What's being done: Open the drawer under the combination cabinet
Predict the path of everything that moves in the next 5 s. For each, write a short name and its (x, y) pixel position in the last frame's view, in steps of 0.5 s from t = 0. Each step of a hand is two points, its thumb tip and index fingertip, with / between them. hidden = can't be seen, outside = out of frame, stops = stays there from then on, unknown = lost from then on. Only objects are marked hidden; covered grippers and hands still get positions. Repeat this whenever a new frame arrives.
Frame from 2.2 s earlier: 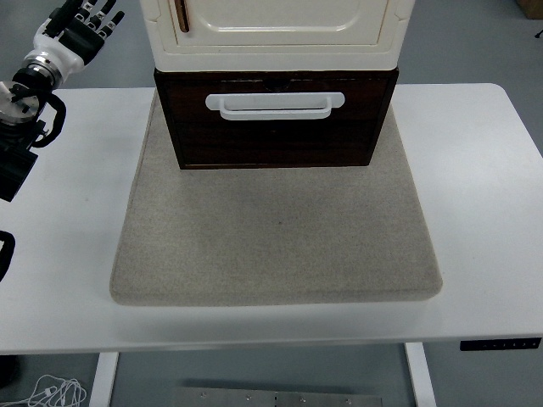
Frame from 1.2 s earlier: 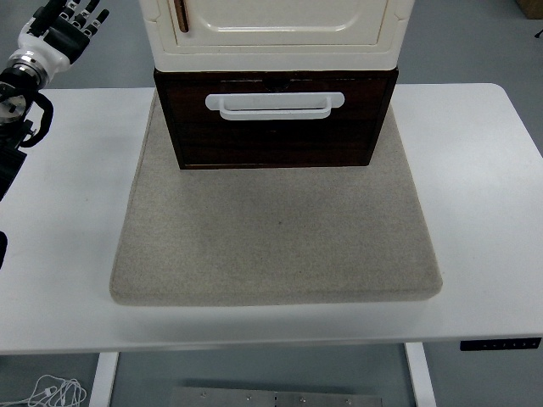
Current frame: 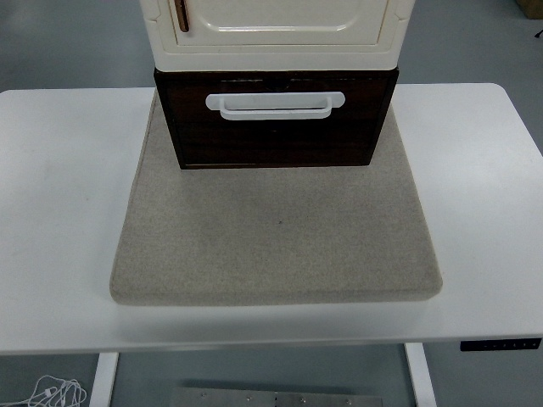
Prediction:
dark wooden drawer with white handle: (276, 103) (276, 103) (276, 103) (276, 103) (276, 103) (276, 103) (276, 103) (276, 104) (276, 106) (278, 114) (279, 116)
black and white robot hand: outside outside (302, 159)/(366, 81) (280, 162)/(338, 90) (278, 166)/(330, 98) (284, 168)/(328, 102) (277, 165)/(314, 101) (267, 168)/(303, 106) (259, 173)/(297, 114) (256, 182)/(301, 126) (255, 185)/(304, 133)

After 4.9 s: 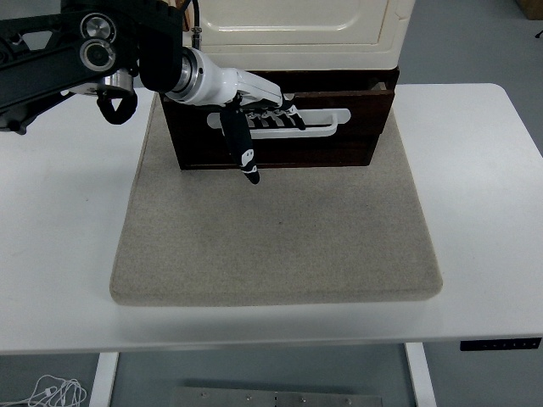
black and white robot hand: (256, 182)/(304, 129) (253, 190)/(307, 140) (256, 192)/(314, 141) (264, 183)/(326, 128) (308, 127)/(361, 68) (356, 68)/(397, 6) outside outside outside (85, 1)/(88, 0) (107, 21)/(103, 4)

